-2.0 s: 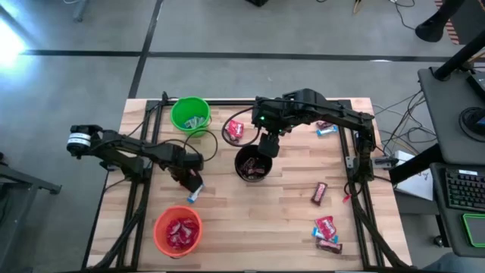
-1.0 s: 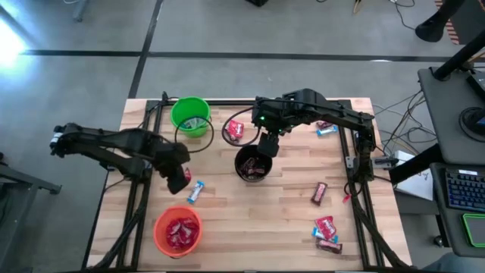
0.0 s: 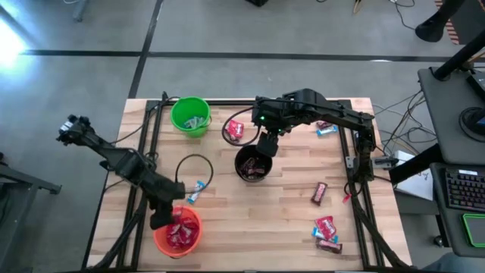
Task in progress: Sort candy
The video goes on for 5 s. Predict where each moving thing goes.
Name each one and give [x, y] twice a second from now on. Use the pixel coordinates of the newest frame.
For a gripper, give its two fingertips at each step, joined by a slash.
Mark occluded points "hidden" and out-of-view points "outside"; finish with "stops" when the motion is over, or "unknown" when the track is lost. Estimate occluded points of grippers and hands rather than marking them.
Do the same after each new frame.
red candy packet: [177, 213] [182, 229] [183, 231] [180, 223] [177, 213] stops
orange bucket: [177, 231] [177, 231] [177, 231] [174, 225] [172, 217] stops
robot's left gripper: [172, 222]/[172, 222] [173, 236]/[173, 236] [169, 230]/[170, 235] [172, 209]/[173, 215] [180, 208]/[180, 210] [186, 182]/[186, 183] [191, 153]/[191, 153] [193, 139]/[193, 139] stops
robot's right gripper: [263, 138]/[267, 128] [263, 139]/[267, 128] [263, 139]/[266, 128] [263, 138]/[267, 127] [265, 129]/[270, 119] [269, 123]/[275, 115] [278, 124]/[285, 117] [246, 115]/[252, 110] [233, 121]/[239, 116] [230, 120]/[236, 115] [233, 122]/[240, 118]

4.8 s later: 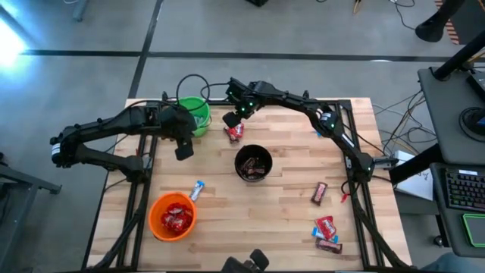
red candy packet: [236, 129] [236, 129] [236, 129] [236, 130] [236, 131] [237, 128] [237, 125] [238, 122] [233, 119] [227, 122] [219, 136]
robot's left gripper: [193, 136]/[193, 136] [194, 136]/[194, 136] [194, 135]/[194, 135] [195, 135]/[195, 135] [195, 135]/[195, 135] [195, 135]/[195, 135] [195, 135]/[195, 135] [195, 135]/[195, 135] [196, 128]/[197, 130] [195, 125]/[197, 130] [204, 127]/[207, 132]
robot's right gripper: [233, 122]/[239, 117] [236, 124]/[242, 120] [234, 127]/[240, 124] [234, 128]/[241, 125] [235, 131]/[242, 128] [238, 127]/[238, 127] [239, 127]/[239, 127] [240, 122]/[240, 122] [237, 117]/[237, 117] [231, 126]/[231, 125] [223, 138]/[223, 138]

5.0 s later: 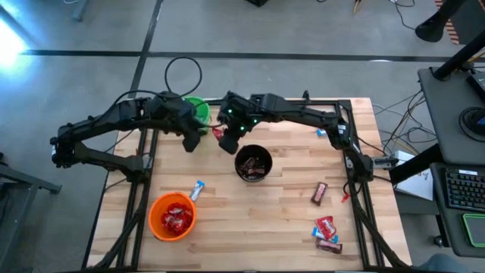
red candy packet: [219, 136] [217, 136] [217, 136] [217, 136] [216, 139] [215, 138] [214, 137] [214, 138] [214, 140] [207, 146] [194, 166]
robot's left gripper: [204, 127]/[207, 132] [206, 128]/[209, 132] [212, 129]/[216, 131] [213, 132]/[217, 134] [219, 133]/[223, 135] [223, 135]/[223, 135] [222, 136]/[222, 136] [220, 135]/[220, 135] [219, 135]/[219, 135] [212, 139]/[212, 139] [196, 161]/[196, 161]
robot's right gripper: [223, 138]/[223, 138] [221, 139]/[221, 139] [221, 140]/[221, 139] [222, 137]/[222, 137] [219, 137]/[220, 137] [218, 135]/[218, 135] [217, 135]/[218, 135] [217, 137]/[217, 136] [216, 141]/[217, 135] [222, 137]/[224, 129] [236, 123]/[239, 116]

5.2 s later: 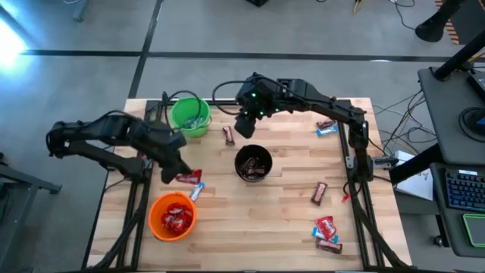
red candy packet: [189, 177] [178, 203] [172, 207] [171, 209] [174, 213] [178, 217] stops
robot's left gripper: [192, 173]/[192, 173] [181, 199]/[181, 199] [172, 204]/[172, 204] [166, 203]/[166, 203] [169, 211]/[169, 211] [168, 213]/[169, 217] [181, 192]/[182, 197] [184, 171]/[184, 176] [181, 160]/[182, 165] stops
robot's right gripper: [237, 118]/[240, 111] [242, 117]/[245, 111] [244, 119]/[248, 113] [246, 120]/[250, 114] [247, 119]/[250, 112] [251, 119]/[255, 112] [255, 120]/[259, 114] [261, 122]/[267, 117] [264, 130]/[270, 125] [262, 141]/[269, 137] [262, 161]/[268, 155]

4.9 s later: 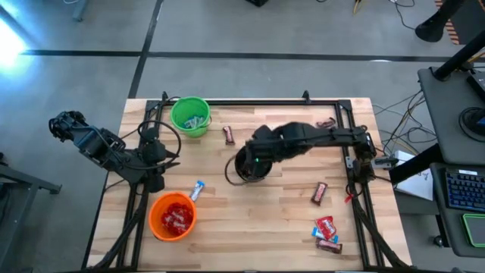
robot's right gripper: [262, 155]/[268, 150] [270, 181]/[277, 176] [289, 184]/[297, 181] [303, 190]/[312, 189] [314, 191]/[322, 192] [318, 194]/[325, 195] [317, 192]/[326, 194] [318, 191]/[326, 193] [317, 193]/[325, 195] [320, 194]/[321, 194] [318, 195]/[318, 195]

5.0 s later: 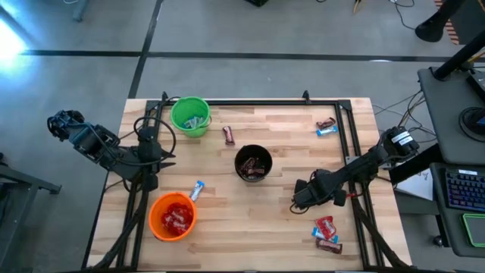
brown candy bar: hidden hidden hidden [292, 170] [276, 160] [264, 154] [260, 152] hidden hidden hidden [252, 163]
robot's right gripper: [318, 195]/[318, 195] [316, 192]/[316, 192] [307, 184]/[307, 184] [291, 171]/[291, 171] [276, 162]/[276, 162] [260, 154]/[260, 154] [256, 155]/[256, 155] [251, 162]/[252, 162] [249, 163]/[254, 161] [240, 153]/[246, 151] [236, 122]/[242, 120]

